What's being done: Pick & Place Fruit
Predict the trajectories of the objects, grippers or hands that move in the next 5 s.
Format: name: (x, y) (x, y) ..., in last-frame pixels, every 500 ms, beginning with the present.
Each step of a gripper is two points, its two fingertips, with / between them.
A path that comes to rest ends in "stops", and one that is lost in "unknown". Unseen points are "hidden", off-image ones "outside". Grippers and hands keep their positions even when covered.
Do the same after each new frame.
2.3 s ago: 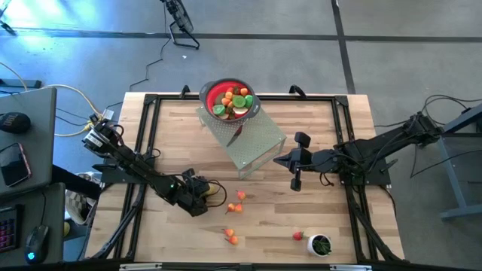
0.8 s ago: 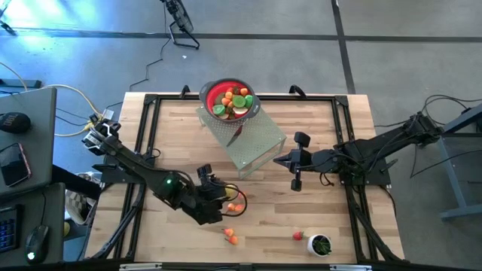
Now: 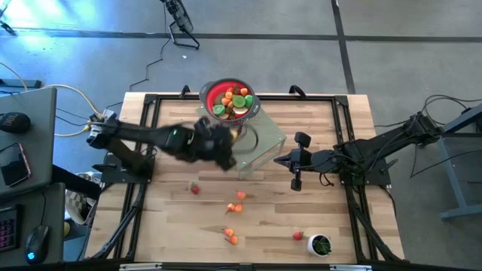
yellow lemon: (232, 135) hidden hidden hidden hidden hidden hidden (214, 102) stops
robot's left gripper: (226, 133)/(232, 142) (212, 93)/(221, 99) (212, 95)/(221, 100) (213, 96)/(222, 101) (212, 94)/(223, 101) (215, 95)/(220, 99) (223, 94)/(228, 99) (211, 123)/(215, 129) (196, 165)/(200, 172) (197, 186)/(201, 191) (198, 197)/(202, 201)

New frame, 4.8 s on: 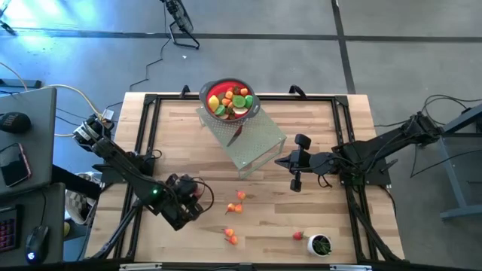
robot's left gripper: (197, 191)/(201, 196) (199, 198)/(202, 203) (197, 197)/(201, 202) (191, 192)/(199, 201) (190, 191)/(200, 197) (187, 191)/(198, 196) (188, 191)/(199, 195) (191, 187)/(202, 191) stops

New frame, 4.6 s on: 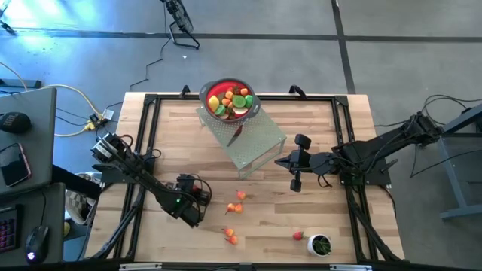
red strawberry: hidden hidden hidden (193, 181) (194, 166) (200, 142) (210, 112) (220, 99) (224, 95) stops
robot's left gripper: (192, 188)/(200, 190) (193, 188)/(199, 190) (189, 187)/(196, 189) (192, 182)/(197, 187) (195, 164)/(200, 169) (200, 141)/(205, 145) (213, 113)/(219, 117) (219, 97)/(225, 101) (220, 88)/(226, 92) (223, 90)/(229, 94) (221, 89)/(230, 94)
robot's right gripper: (275, 161)/(275, 161) (275, 161)/(275, 161) (275, 161)/(275, 161) (275, 161)/(275, 161) (275, 161)/(275, 161) (276, 154)/(276, 154) (279, 143)/(279, 142) (276, 138)/(276, 138) (279, 131)/(279, 131) stops

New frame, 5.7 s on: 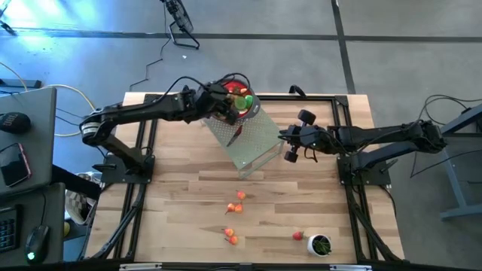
robot's left gripper: (230, 99)/(232, 100) (228, 112)/(228, 112) (232, 158)/(232, 159) (230, 186)/(230, 187) (234, 198)/(234, 198) (236, 205)/(236, 205) (236, 205)/(236, 205) (236, 204)/(236, 205) (234, 211)/(234, 211) (231, 215)/(233, 219) (229, 211)/(234, 222)
robot's right gripper: (280, 132)/(280, 132) (280, 132)/(280, 132) (276, 153)/(276, 153) (276, 172)/(276, 172) (279, 183)/(279, 183) stops

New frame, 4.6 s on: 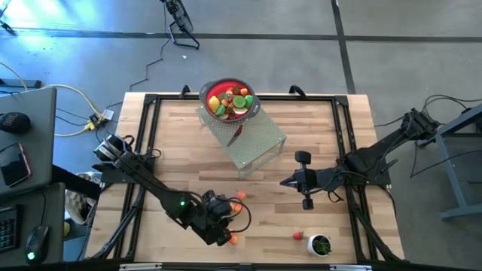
robot's left gripper: (231, 214)/(233, 220) (229, 211)/(234, 223) (229, 207)/(235, 222) (223, 203)/(232, 216) (224, 205)/(233, 217) (225, 203)/(234, 214) (226, 198)/(236, 209) (225, 201)/(234, 211) stops

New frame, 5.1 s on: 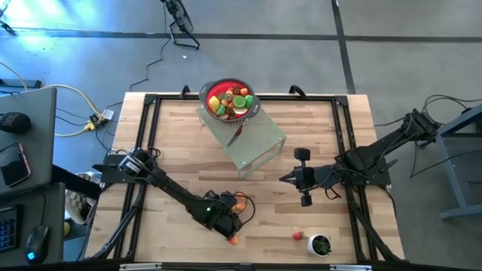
orange-red cherry: (233, 206) (233, 206) (233, 206) (233, 206) (233, 206) (233, 206) (234, 205) (231, 190) (223, 151) (221, 111) (221, 90)
robot's left gripper: (226, 204)/(235, 214) (228, 206)/(233, 212) (228, 206)/(232, 211) (228, 207)/(233, 211) (228, 206)/(233, 211) (228, 206)/(232, 211) (229, 205)/(232, 211) (229, 194)/(232, 201) (218, 147)/(223, 153) (218, 109)/(224, 113) (217, 90)/(223, 93)
robot's right gripper: (280, 179)/(280, 179) (280, 179)/(280, 179) (280, 179)/(280, 179) (280, 179)/(280, 179) (280, 179)/(280, 179) (280, 179)/(280, 179) (280, 179)/(280, 179) (278, 178)/(278, 178) (270, 151)/(270, 151) (273, 124)/(273, 124) (280, 108)/(280, 108)

